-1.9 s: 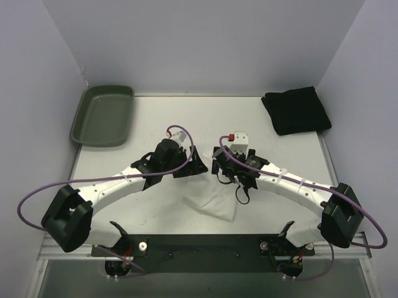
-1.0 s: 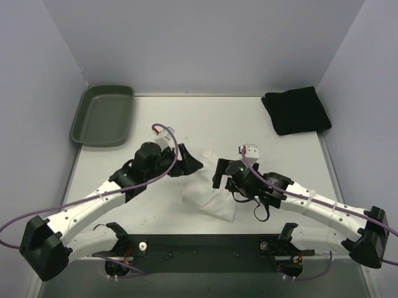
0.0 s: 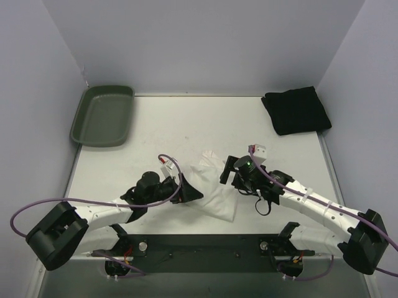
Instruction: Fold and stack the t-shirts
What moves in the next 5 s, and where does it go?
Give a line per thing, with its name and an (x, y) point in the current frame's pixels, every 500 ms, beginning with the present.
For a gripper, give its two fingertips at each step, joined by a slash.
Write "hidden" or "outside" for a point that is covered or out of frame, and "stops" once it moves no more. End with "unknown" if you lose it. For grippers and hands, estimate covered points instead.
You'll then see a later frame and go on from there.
robot's left gripper: (194, 196)/(203, 195) (190, 207)/(199, 206) (197, 210)/(203, 209) (196, 206)/(203, 210) (199, 207)/(208, 210) (205, 197)/(213, 200) (207, 199)/(214, 201) (207, 201)/(213, 202) (206, 201)/(212, 202) (210, 199)/(215, 201) (212, 176)/(222, 179)
robot's right gripper: (222, 177)/(243, 183) (207, 173)/(228, 179) (190, 166)/(209, 173) (177, 165)/(193, 173) (179, 164)/(195, 173) (183, 166)/(198, 175) (186, 171)/(201, 181) (187, 168)/(200, 178) (195, 154)/(205, 165) (201, 141)/(214, 151) (224, 129)/(243, 136)

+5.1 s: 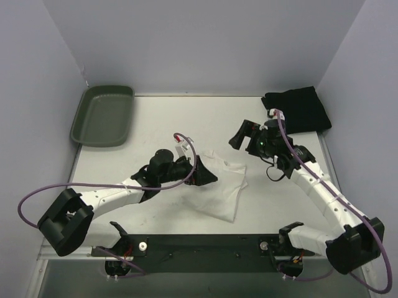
robot's left gripper: (206, 176)/(217, 178) (189, 174)/(204, 173) (204, 160)/(217, 159) (207, 168)/(219, 167) (205, 172)/(217, 171) (195, 182)/(207, 181) (198, 197)/(210, 197) (207, 186)/(220, 185) (205, 173)/(219, 173) (203, 180)/(215, 180) (201, 183)/(213, 182)
robot's right gripper: (230, 141)/(250, 148) (220, 192)/(241, 195) (205, 198)/(227, 200) (202, 198)/(223, 200) (206, 204)/(227, 207) (217, 193)/(237, 200) (211, 175)/(231, 180) (215, 148)/(237, 153) (237, 179)/(256, 188) (242, 194)/(256, 206) (231, 202)/(246, 214)

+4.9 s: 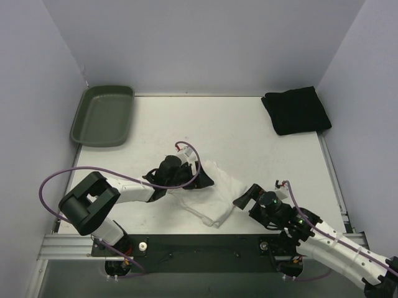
white t-shirt: (210, 193) (210, 193) (210, 193) (204, 189) (202, 185) (207, 177) (234, 155) (255, 129) (272, 103) (286, 80) (287, 73)
robot's left gripper: (201, 183)/(214, 182) (201, 184)/(212, 183) (199, 184)/(210, 183) (198, 185)/(209, 183) (196, 185)/(207, 183) (191, 183)/(201, 181) (188, 170)/(198, 171) (188, 176)/(199, 175) stops
robot's right gripper: (234, 202)/(250, 214) (224, 201)/(238, 214) (216, 195)/(226, 209) (210, 192)/(217, 204) (208, 193)/(209, 195) (216, 183)/(218, 184) (238, 151)/(240, 152) (263, 110)/(266, 112) (277, 78)/(279, 80) (294, 53)/(296, 56) (291, 59)/(293, 61)

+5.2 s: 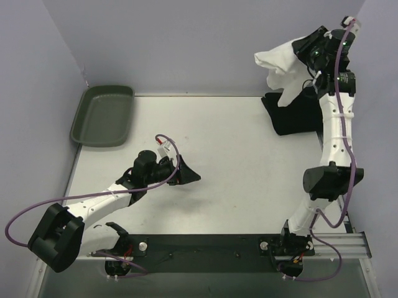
white t-shirt: (286, 69) (289, 73) (275, 90) (263, 106) (238, 152) (223, 171) (189, 156) (204, 189) (217, 204) stops
robot's left gripper: (190, 177)/(200, 177) (190, 177)/(200, 177) (190, 178)/(200, 177) (191, 180)/(200, 179) (192, 180)/(201, 180) (190, 176)/(198, 178) (181, 176)/(191, 177) (168, 174)/(179, 175) (174, 174)/(185, 174) (176, 176)/(186, 176) (176, 177)/(187, 177)
robot's right gripper: (296, 44)/(298, 46) (300, 45)/(302, 47) (287, 61)/(289, 63) (262, 111)/(264, 112) (240, 145)/(243, 146) (225, 161)/(228, 161) (180, 148)/(183, 148) (201, 184)/(204, 183) (234, 201)/(255, 200) (211, 187)/(232, 185) (204, 191)/(223, 189)

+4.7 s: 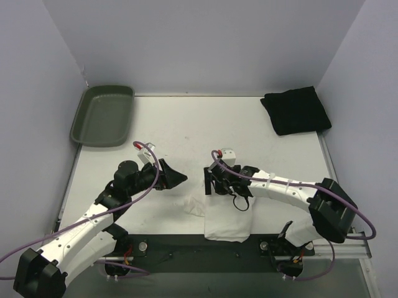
white t-shirt: (220, 206) (219, 206) (217, 201) (215, 193) (213, 182) (206, 168) (206, 167) (206, 167) (206, 167) (207, 172) (208, 177)
robot's left gripper: (176, 177)/(187, 176) (177, 178)/(187, 177) (177, 178)/(187, 178) (177, 178)/(187, 178) (178, 178)/(188, 178) (178, 179)/(187, 179) (181, 177)/(192, 175) (205, 174)/(217, 173) (211, 177)/(223, 176) (201, 178)/(213, 176) (184, 177)/(197, 174)
robot's right gripper: (208, 189)/(228, 187) (202, 189)/(217, 187) (208, 186)/(210, 185) (211, 167)/(213, 167) (216, 146)/(218, 146) (185, 142)/(205, 143) (207, 145)/(230, 146) (219, 145)/(240, 147) (201, 138)/(219, 140) (204, 150)/(220, 153) (207, 173)/(226, 176)

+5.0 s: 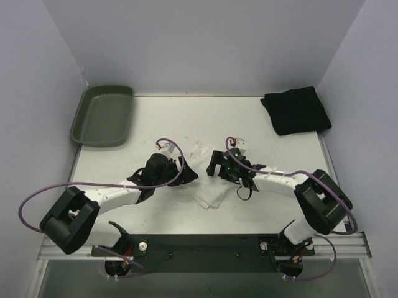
white t-shirt: (208, 176) (210, 188) (211, 191) stops
folded black t-shirt: (297, 110) (297, 110) (297, 110) (297, 110) (297, 110) (291, 114) (284, 117) (278, 121) (269, 127) stops
robot's left gripper: (185, 178)/(197, 175) (185, 165)/(199, 163) (183, 183)/(195, 182) (184, 184)/(197, 184) (188, 186)/(200, 186) (188, 184)/(200, 184) (188, 183)/(199, 183) (186, 183)/(197, 184) (183, 185)/(194, 186) (175, 197)/(187, 194) (177, 201)/(191, 197)
robot's right gripper: (208, 171)/(226, 174) (213, 191)/(236, 193) (260, 138)/(283, 148) (275, 113)/(294, 123) (274, 97)/(291, 108) (276, 104)/(289, 118) (275, 111)/(285, 128) (262, 111)/(271, 129) (251, 120)/(262, 137) (236, 140)/(258, 147) (220, 166)/(242, 167)

